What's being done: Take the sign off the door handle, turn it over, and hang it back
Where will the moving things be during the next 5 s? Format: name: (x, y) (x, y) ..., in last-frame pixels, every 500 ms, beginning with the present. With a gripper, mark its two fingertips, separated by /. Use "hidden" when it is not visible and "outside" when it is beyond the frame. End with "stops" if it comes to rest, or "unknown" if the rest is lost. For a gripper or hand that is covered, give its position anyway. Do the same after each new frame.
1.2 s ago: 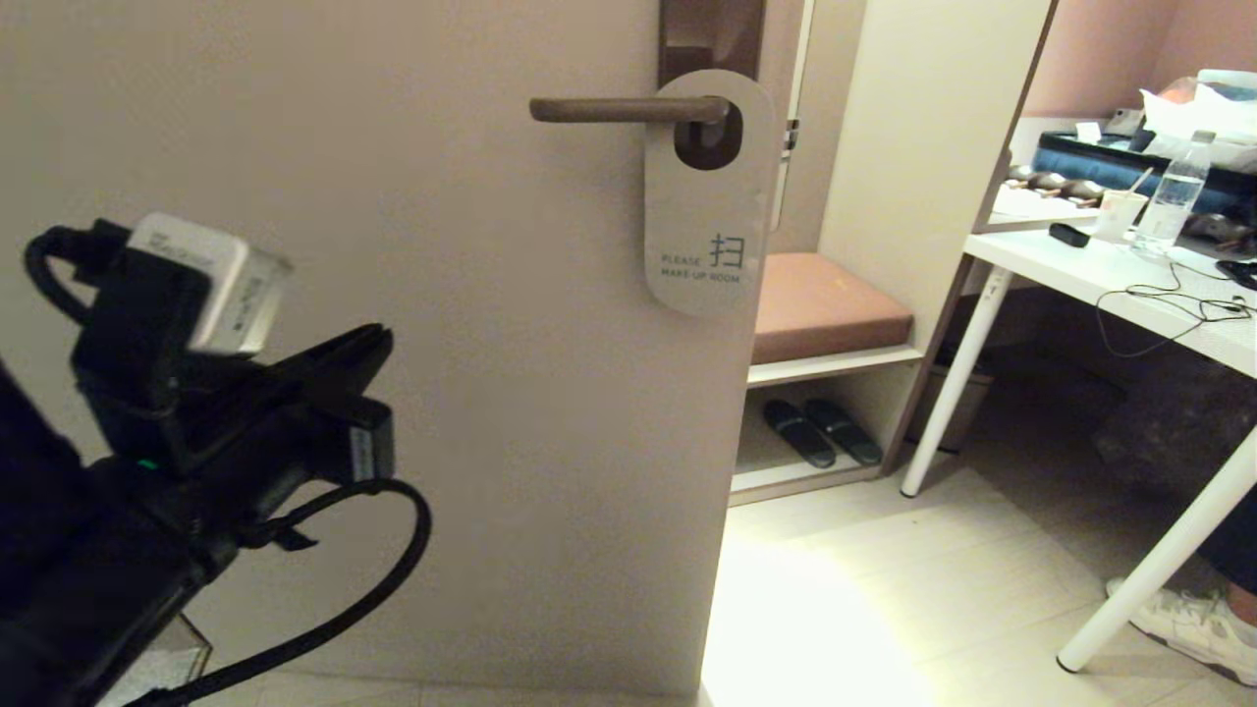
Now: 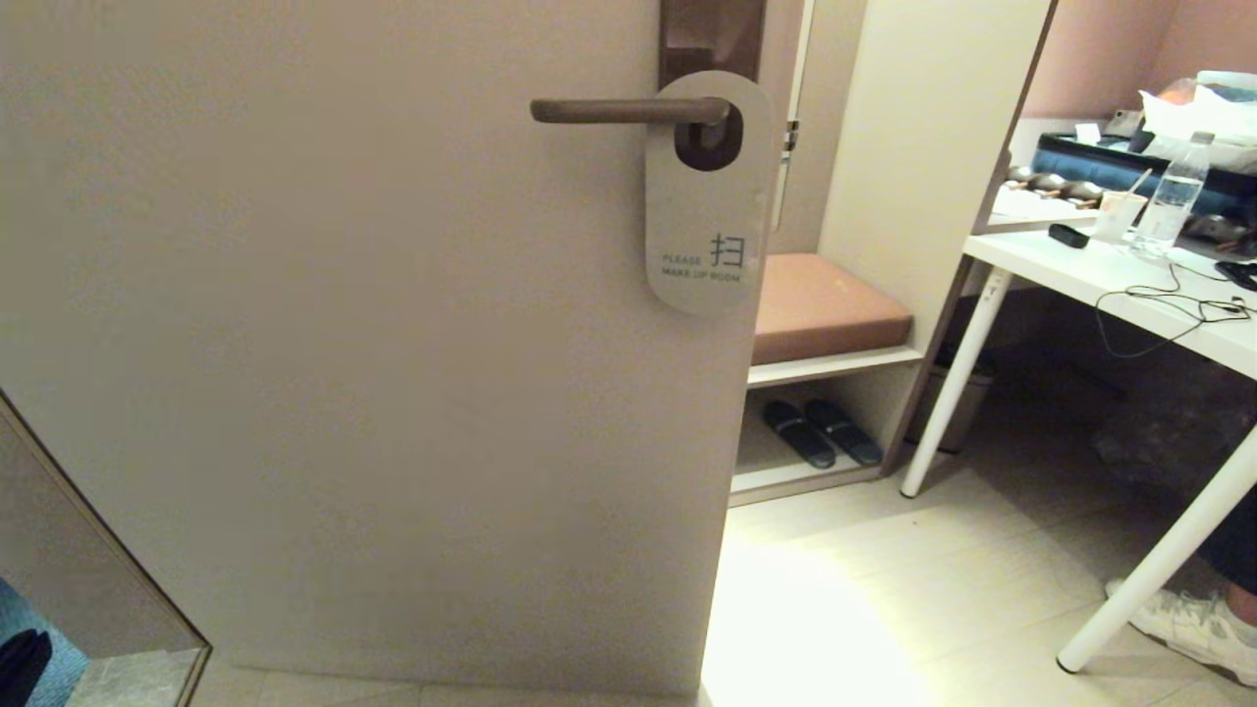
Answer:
robot's left gripper: (51, 640)/(55, 640) outside outside outside stops

